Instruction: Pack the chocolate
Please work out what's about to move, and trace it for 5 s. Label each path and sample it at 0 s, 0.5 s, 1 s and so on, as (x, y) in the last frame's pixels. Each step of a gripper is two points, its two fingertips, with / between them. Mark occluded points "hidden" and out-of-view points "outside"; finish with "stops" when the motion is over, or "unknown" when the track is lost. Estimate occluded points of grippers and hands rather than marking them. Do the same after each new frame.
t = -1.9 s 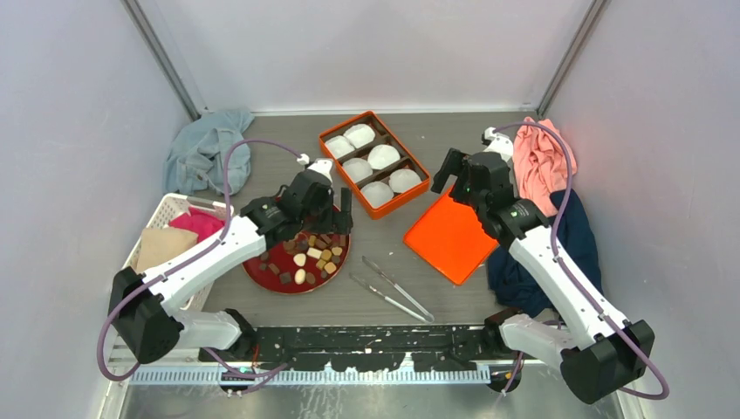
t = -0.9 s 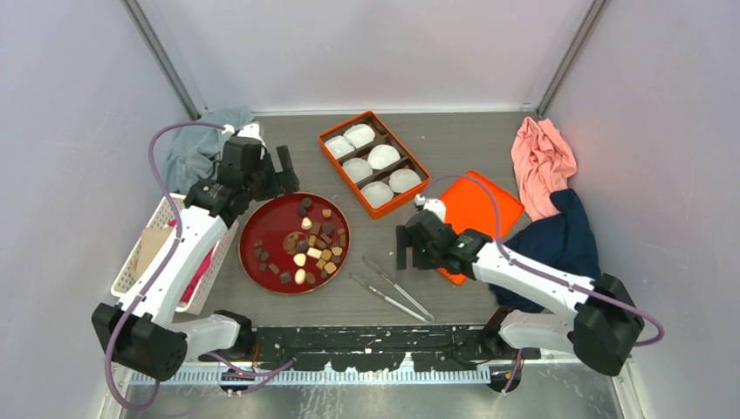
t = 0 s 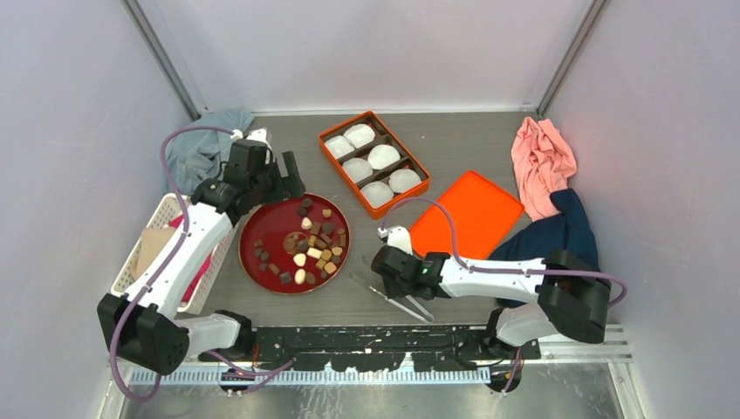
metal tongs: (392, 291) (398, 280) (384, 267) (381, 267) (380, 267) (381, 269) (379, 252) (372, 240) (367, 242) (356, 232) (347, 224)
robot's left gripper: (270, 194)/(302, 187) (268, 192)/(300, 184) (264, 189)/(296, 180) (266, 190)/(297, 181) (269, 196)/(299, 187) (272, 198)/(302, 190) (263, 186)/(295, 179) (238, 187)/(271, 176) (243, 191)/(275, 182) (245, 199)/(277, 190) (246, 199)/(277, 190)
robot's right gripper: (390, 286)/(403, 281) (408, 272)/(410, 271) (374, 251)/(406, 244) (377, 267)/(408, 261) (373, 271)/(398, 265) (375, 266)/(387, 263) (377, 255)/(384, 252) (367, 233)/(375, 231) (359, 247)/(370, 243) (351, 242)/(368, 234) (345, 243)/(363, 234)

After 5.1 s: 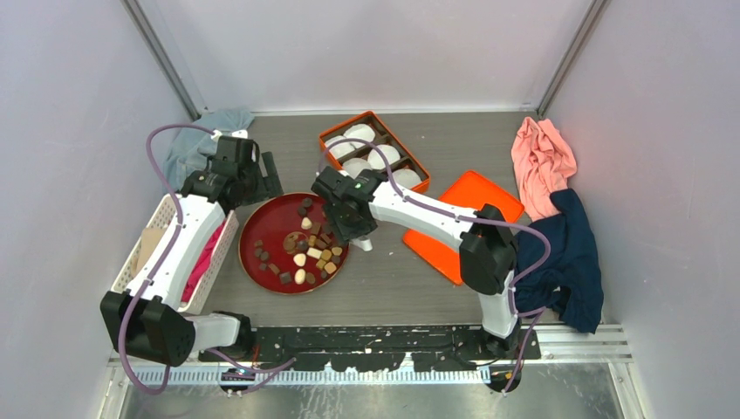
metal tongs: (346, 223) (342, 220) (339, 224) (340, 236) (342, 243) (344, 240) (342, 237) (341, 232) (345, 221) (362, 171) (364, 167)
robot's right gripper: (346, 242)/(362, 234) (340, 233)/(356, 225) (337, 241)/(353, 233) (336, 247)/(351, 239) (342, 252)/(357, 242) (343, 249)/(358, 239) (343, 251)/(357, 241) (342, 247)/(353, 239) (339, 227)/(351, 220) (351, 169)/(365, 165) (356, 168)/(368, 165)

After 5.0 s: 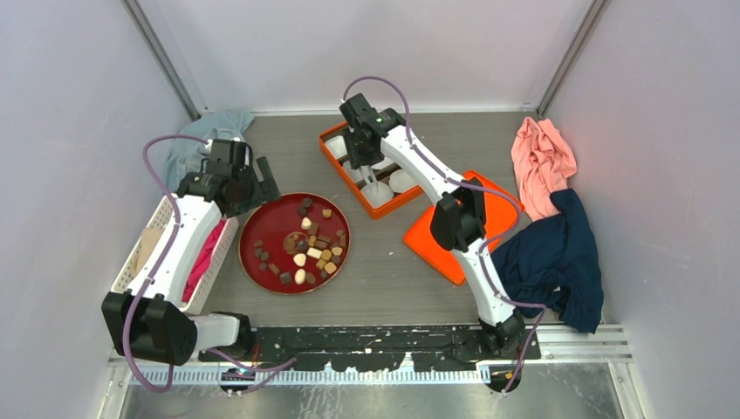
metal tongs: (364, 167) (355, 162) (355, 165) (355, 166) (355, 164) (358, 163) (358, 186) (344, 233) stops
robot's right gripper: (355, 168)/(368, 165) (347, 162)/(359, 159) (348, 165)/(359, 162) (345, 168)/(358, 164) (345, 168)/(357, 164) (347, 153)/(354, 151) (351, 195)/(359, 192) (339, 239)/(347, 233) (337, 237)/(350, 230) (337, 244)/(350, 236) (336, 238)/(349, 230)

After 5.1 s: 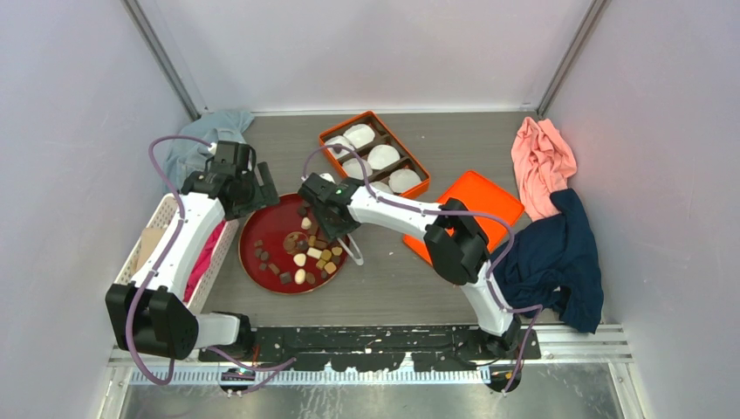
metal tongs: (340, 233) (340, 231) (344, 210) (362, 174) (368, 161) (366, 161) (367, 161) (367, 164) (369, 159) (374, 157) (367, 192)
robot's right gripper: (335, 238)/(349, 230) (336, 238)/(346, 232) (332, 206)/(343, 201) (351, 162)/(362, 158) (360, 158)/(371, 155) (363, 159)/(374, 157) (360, 154)/(371, 152) (359, 162)/(371, 161) (360, 163)/(372, 161) (365, 138)/(374, 137) (357, 196)/(365, 193)

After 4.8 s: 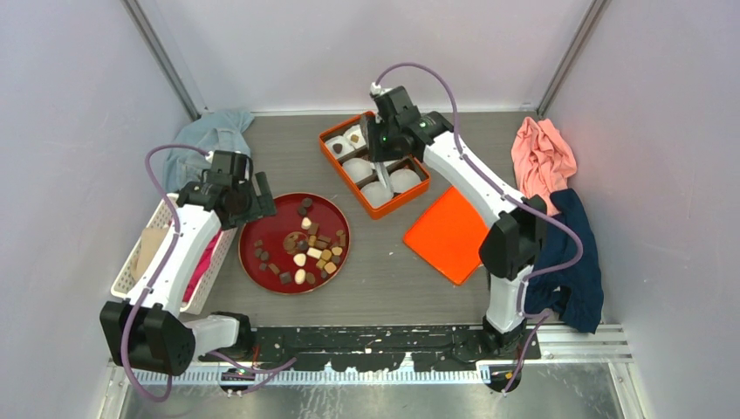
metal tongs: (378, 161) (354, 229) (350, 247) (348, 250) (346, 249) (344, 247) (339, 238) (365, 191) (369, 183) stops
robot's right gripper: (369, 159)/(377, 158) (345, 237)/(354, 232) (346, 256)/(358, 246) (345, 260)/(354, 252) (344, 265)/(354, 255) (342, 260)/(351, 252) (334, 246)/(342, 238) (355, 188)/(365, 184) (363, 187)/(373, 184) stops

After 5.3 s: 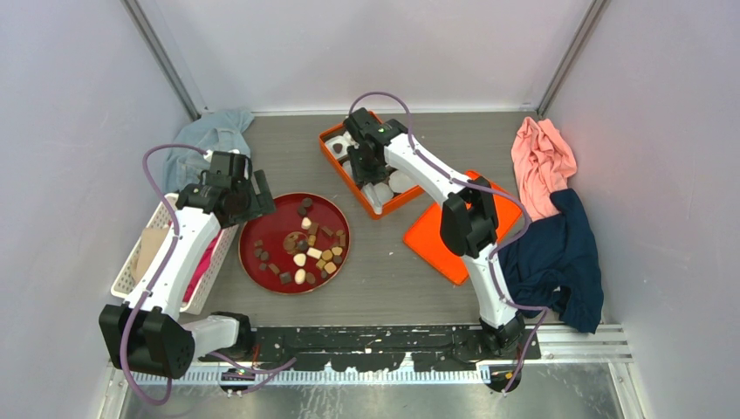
metal tongs: (368, 182) (362, 201) (355, 223) (348, 244) (346, 249) (359, 218) (395, 177) (391, 175) (392, 174) (380, 201) (367, 228)
robot's right gripper: (360, 187)/(371, 184) (358, 195)/(368, 192) (345, 249)/(355, 242) (345, 253)/(356, 245) (343, 258)/(353, 251) (351, 223)/(361, 218) (388, 176)/(398, 175) (387, 178)/(397, 177) (388, 176)/(398, 176) (386, 175)/(398, 174) (380, 172)/(390, 171)

